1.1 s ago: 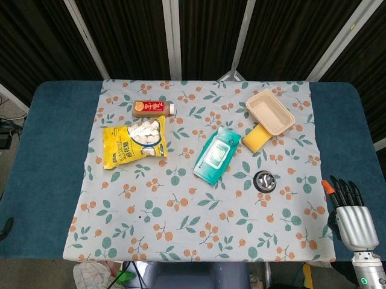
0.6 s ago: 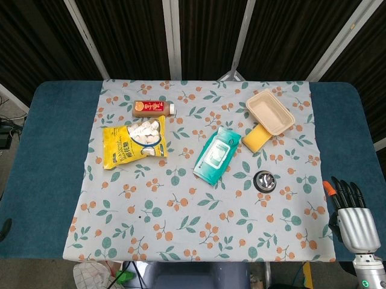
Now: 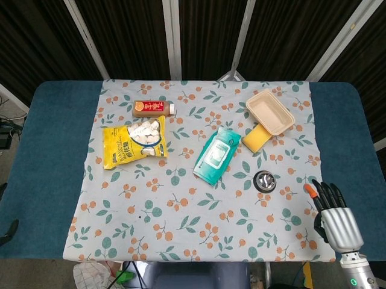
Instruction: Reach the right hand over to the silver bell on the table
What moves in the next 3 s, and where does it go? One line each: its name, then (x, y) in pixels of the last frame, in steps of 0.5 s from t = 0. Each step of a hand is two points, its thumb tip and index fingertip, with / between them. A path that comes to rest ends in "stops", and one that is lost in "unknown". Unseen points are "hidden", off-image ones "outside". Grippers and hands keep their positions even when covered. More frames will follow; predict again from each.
right robot hand: (320, 214)/(306, 185) (287, 200)/(271, 176) (261, 187)/(246, 166) (256, 179)/(245, 164) (258, 177)/(244, 160) (282, 183)/(266, 158) (314, 196)/(299, 168)

